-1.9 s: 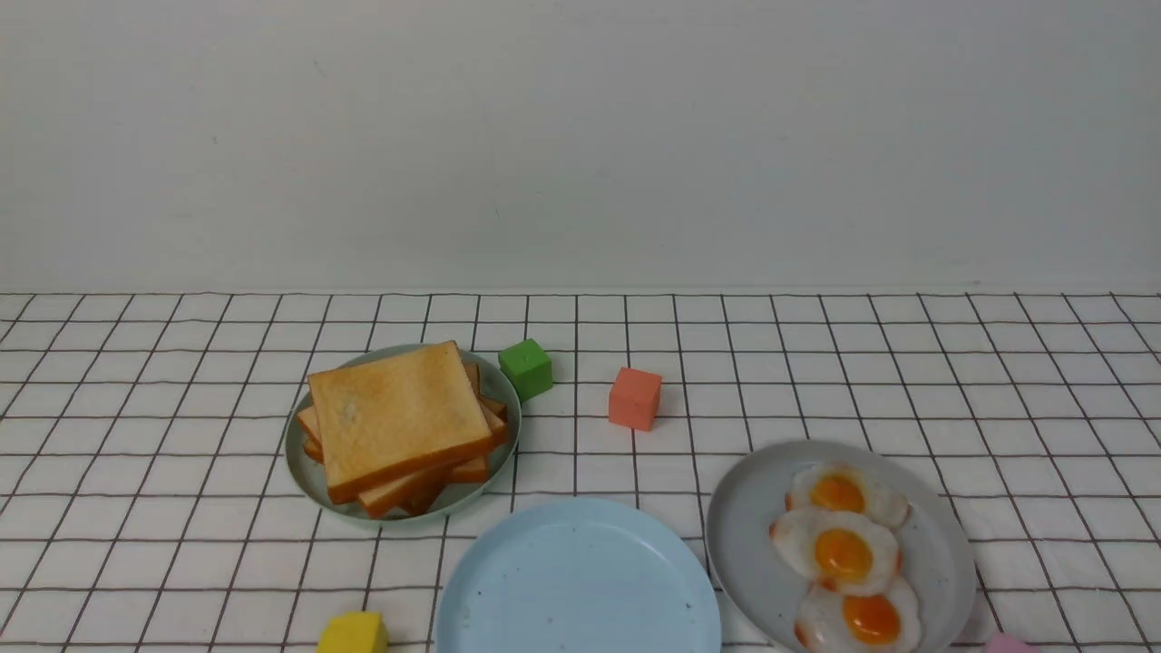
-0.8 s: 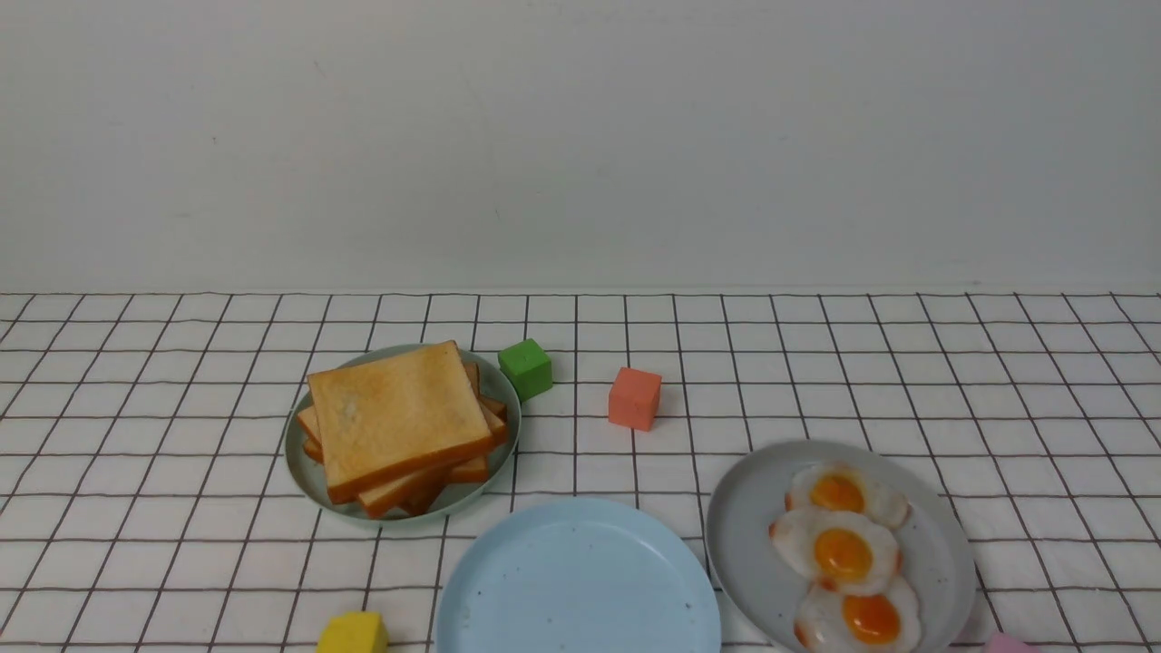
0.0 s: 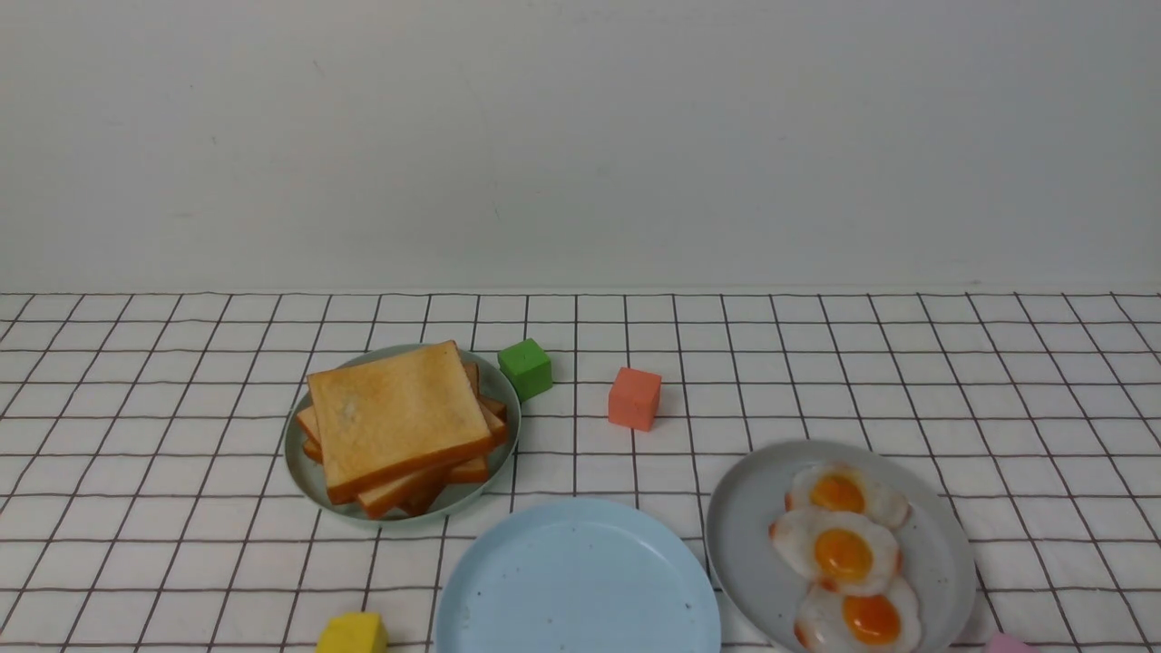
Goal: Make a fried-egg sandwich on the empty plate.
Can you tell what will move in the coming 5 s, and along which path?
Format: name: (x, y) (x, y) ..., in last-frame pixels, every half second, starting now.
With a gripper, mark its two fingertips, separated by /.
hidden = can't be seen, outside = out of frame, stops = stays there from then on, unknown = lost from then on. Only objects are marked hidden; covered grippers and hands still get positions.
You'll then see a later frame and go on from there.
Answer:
toast slice: (399, 419) (399, 419) (399, 419) (399, 419) (399, 419) (399, 419) (401, 418) (415, 409) (467, 430) (553, 600) (557, 613)
robot's left gripper: outside outside outside outside (244, 419)/(278, 396) (259, 384)/(315, 349) (323, 390)/(362, 364) (338, 361)/(341, 359) (451, 353)/(454, 353) (537, 522)/(543, 524) (493, 503)/(545, 515)
robot's right gripper: outside outside outside outside (1045, 445)/(1084, 447) (1029, 470)/(1066, 470) (1029, 509)/(1066, 508) (1030, 518)/(1066, 516) stops

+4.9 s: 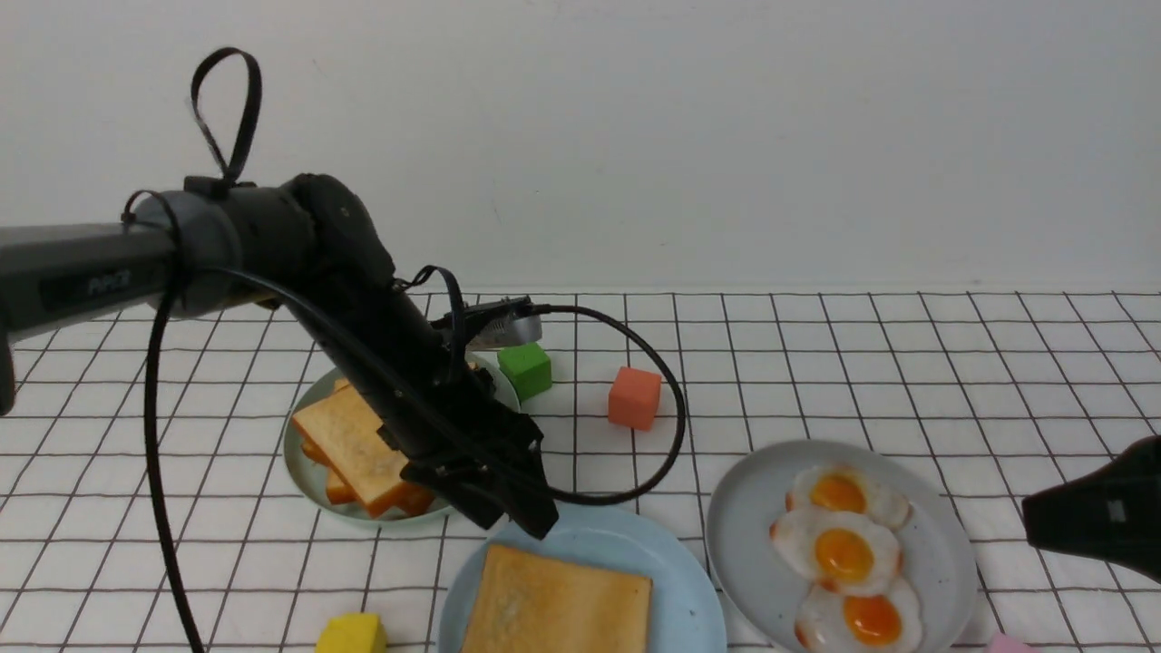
fried egg: (836, 550) (836, 550) (836, 550) (836, 550) (836, 550) (830, 552) (791, 546) (733, 534) (678, 533) (629, 575) (580, 618)
robot's left gripper: (504, 523)/(550, 532) (417, 407)/(489, 420) (481, 634)/outside (631, 596)/(631, 596) (634, 583)/(634, 583) (630, 586)/(630, 586) (628, 593)/(628, 593) (552, 572)/(552, 572) (398, 575)/(398, 575) (388, 563)/(389, 563) (457, 509)/(457, 509)
robot's right gripper: (1030, 522)/(1066, 520) (1025, 508)/(1061, 507) (972, 498)/(1007, 501) (903, 516)/(947, 524) (862, 523)/(903, 531) (870, 540)/(910, 550) (858, 547)/(876, 555) (856, 497)/(864, 502) (685, 520)/(691, 524) (599, 588)/(629, 594) (844, 407)/(911, 398)

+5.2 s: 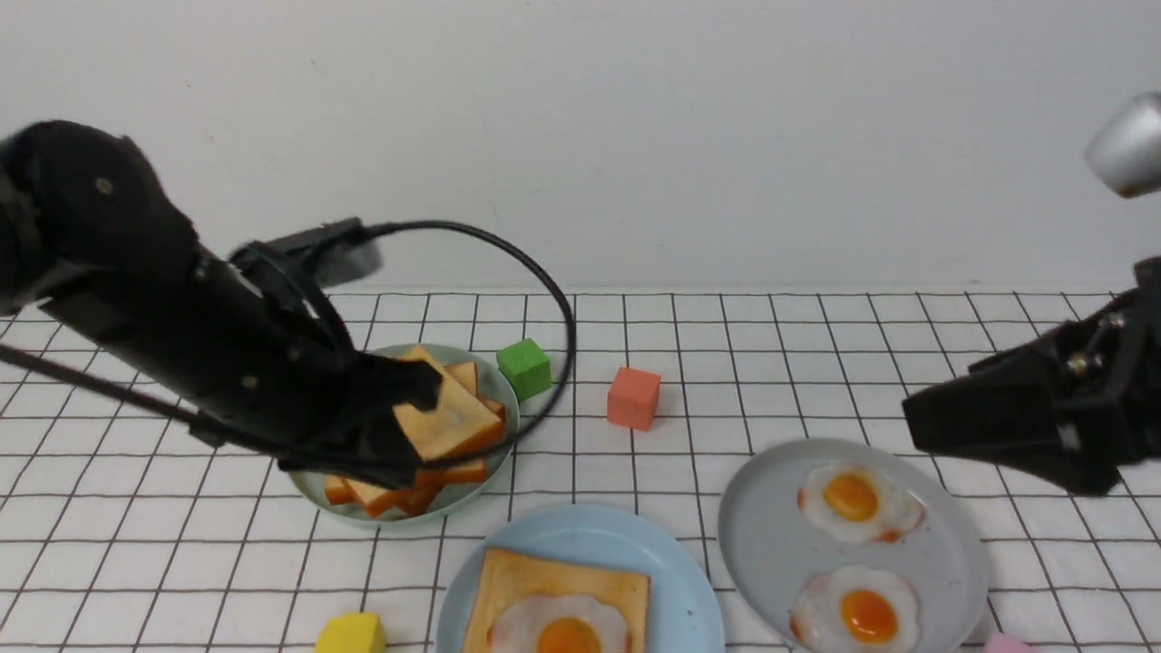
toast slice: (397, 428) (397, 428) (401, 429) (409, 432) (491, 506) (546, 577) (550, 593) (555, 597) stops
robot's left gripper: (406, 471)/(406, 471) (268, 410)/(307, 387) (290, 425)/(341, 408) (335, 409)/(340, 407) (453, 399)/(455, 399) (491, 525)/(493, 525) (476, 536)/(507, 536) (465, 374)/(513, 367) (389, 525)/(394, 526) outside outside
robot's right gripper: (916, 424)/(973, 389) (946, 536)/(994, 474) (935, 540)/(983, 480) (936, 553)/(982, 491) (938, 559)/(982, 497) (937, 559)/(982, 497) (942, 578)/(985, 514) (1032, 576)/(1035, 575) outside outside outside

